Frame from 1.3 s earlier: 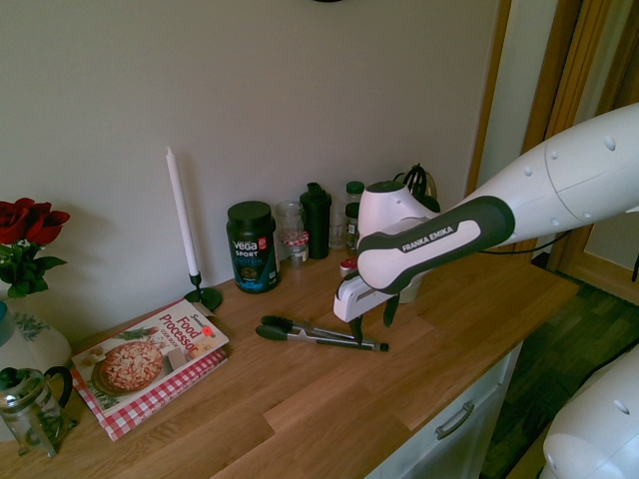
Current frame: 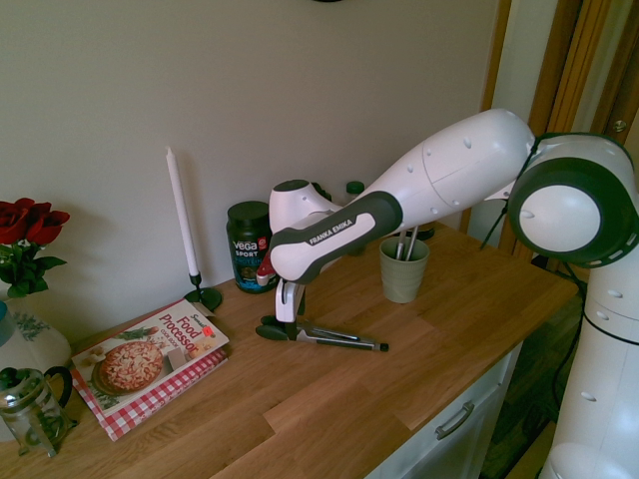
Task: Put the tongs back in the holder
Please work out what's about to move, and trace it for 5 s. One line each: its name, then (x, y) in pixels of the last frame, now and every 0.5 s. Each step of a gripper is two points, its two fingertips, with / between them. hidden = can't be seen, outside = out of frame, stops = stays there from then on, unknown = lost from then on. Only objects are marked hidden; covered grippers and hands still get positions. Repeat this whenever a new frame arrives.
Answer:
metal tongs with dark tips: (316, 335) (316, 335) (316, 335) (316, 335) (316, 336) (315, 334) (312, 326) (309, 317) (338, 249) (376, 200) (400, 185)
robot gripper: (293, 339)/(302, 314) (294, 347)/(303, 320) (296, 354)/(305, 326) (296, 361)/(306, 332) (297, 361)/(305, 336) (298, 351)/(303, 335) (295, 335)/(300, 322) (293, 319)/(298, 308) (319, 242)/(326, 231) (362, 186)/(374, 180) (391, 166)/(407, 164)

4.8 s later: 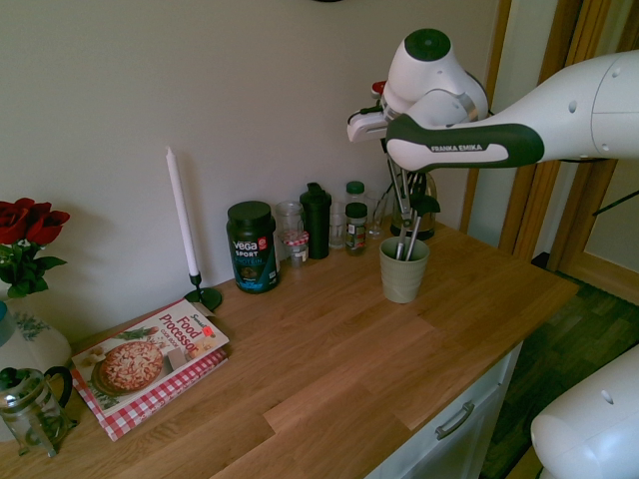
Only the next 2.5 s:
metal tongs with dark tips: (399, 177) (400, 198) (400, 219) (398, 234) stops
robot gripper: (390, 158)/(406, 156) (391, 179)/(407, 176) (391, 199)/(408, 197) (387, 215)/(408, 213) (381, 222)/(417, 218) (378, 193)/(415, 189)

